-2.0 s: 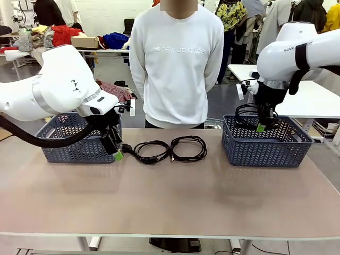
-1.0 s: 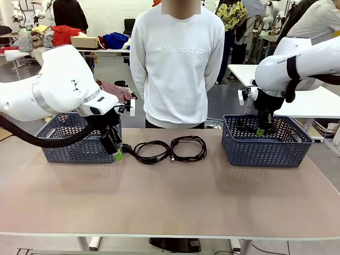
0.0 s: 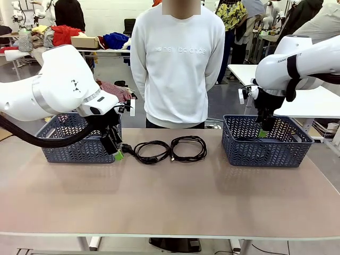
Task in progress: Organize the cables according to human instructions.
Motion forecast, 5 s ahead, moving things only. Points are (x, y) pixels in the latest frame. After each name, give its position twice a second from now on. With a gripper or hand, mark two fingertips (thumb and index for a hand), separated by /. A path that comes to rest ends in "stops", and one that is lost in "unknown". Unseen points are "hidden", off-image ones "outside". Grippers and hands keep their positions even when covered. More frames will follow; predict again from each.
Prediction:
robot's right gripper: (259, 124)/(261, 136) (259, 124)/(261, 136) (256, 122)/(257, 134) (248, 124)/(247, 135) (236, 133)/(236, 148) (229, 141)/(228, 158) stops

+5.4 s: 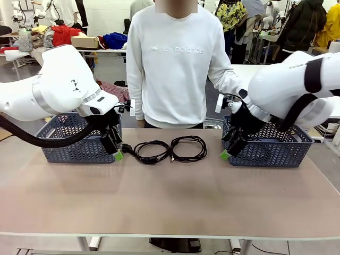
hand on the right: (254, 113)/(262, 123) (254, 113)/(263, 124) (246, 111)/(254, 122) (239, 109)/(246, 119) (241, 109)/(249, 119) (242, 110)/(251, 120) stops
robot's right gripper: (224, 143)/(222, 158) (212, 135)/(205, 147) (205, 134)/(196, 146) (205, 134)/(197, 146) (201, 140)/(187, 148) (197, 138)/(178, 144) (192, 141)/(172, 145) (191, 142)/(171, 145) (191, 143)/(171, 146) (190, 148)/(170, 149) (188, 148)/(168, 149)

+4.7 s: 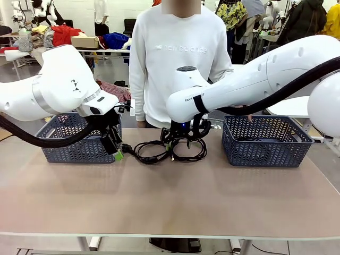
black coiled USB cable: (188, 149) (188, 149) (188, 149) (188, 149) (188, 149) (190, 148) (190, 148) (195, 145) (205, 134) (213, 127) (222, 119)
hand on the right: (243, 112)/(251, 122) (243, 112)/(251, 122) (243, 111)/(251, 121) (243, 111)/(251, 121) (243, 111)/(251, 120) (243, 110)/(252, 119) (244, 109)/(252, 119) (244, 108)/(252, 117) (243, 103)/(251, 113) outside outside
robot's right gripper: (188, 148)/(168, 149) (189, 149)/(169, 149) (187, 149)/(168, 149) (187, 149)/(168, 149) (184, 151)/(173, 151) (174, 153)/(173, 153) (174, 152)/(172, 152) (180, 150)/(179, 149) (188, 136)/(186, 137) (190, 129)/(188, 129) (197, 119)/(196, 119)

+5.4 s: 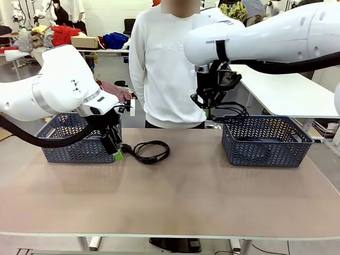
black coiled USB cable: (228, 113) (246, 114) (262, 117) (271, 123) (268, 125) (267, 141) (266, 148) stops
robot's right gripper: (211, 116)/(209, 116) (229, 114)/(227, 115) (244, 119)/(242, 119) (252, 123)/(250, 123) (249, 125)/(247, 125) (250, 125)/(241, 125) (254, 123)/(237, 123) (256, 122)/(235, 122) (254, 122)/(233, 122) (244, 123)/(223, 123) (236, 129)/(215, 130)

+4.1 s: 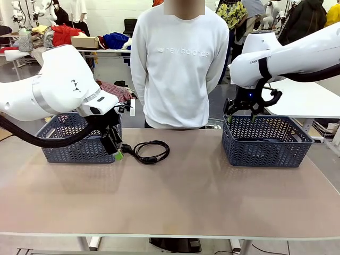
hand on the left: outside outside outside outside outside (148, 120)/(145, 124) (134, 101)/(129, 108) (97, 109)/(89, 118) (97, 111)/(88, 121) (96, 112)/(88, 123) (96, 114)/(88, 124)
robot's left gripper: (120, 158)/(121, 143) (120, 158)/(121, 143) (120, 158)/(121, 143) (120, 158)/(121, 143) (120, 158)/(121, 143) (120, 158)/(121, 143) (120, 158)/(121, 143) (120, 158)/(121, 143) (120, 158)/(121, 143) (121, 157)/(125, 141) (126, 150)/(135, 136)
robot's right gripper: (252, 122)/(231, 122) (243, 124)/(222, 124) (234, 131)/(213, 133) (227, 142)/(209, 147) (225, 146)/(208, 151) stops

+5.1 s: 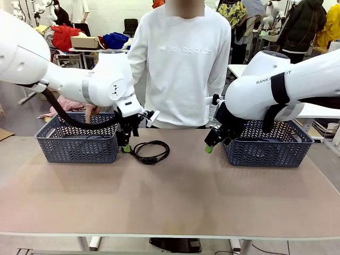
black coiled power cord: (148, 152) (148, 152) (148, 152) (148, 152) (148, 152) (148, 152) (148, 152) (147, 152) (146, 151) (145, 150) (147, 136)
robot's left gripper: (128, 151)/(137, 137) (132, 154)/(142, 140) (133, 154)/(142, 140) (130, 156)/(141, 143) (132, 158)/(146, 147) (131, 161)/(145, 150) (133, 161)/(146, 151) (135, 161)/(144, 154) (139, 159)/(140, 158) (139, 159)/(141, 157) (140, 145)/(143, 144)

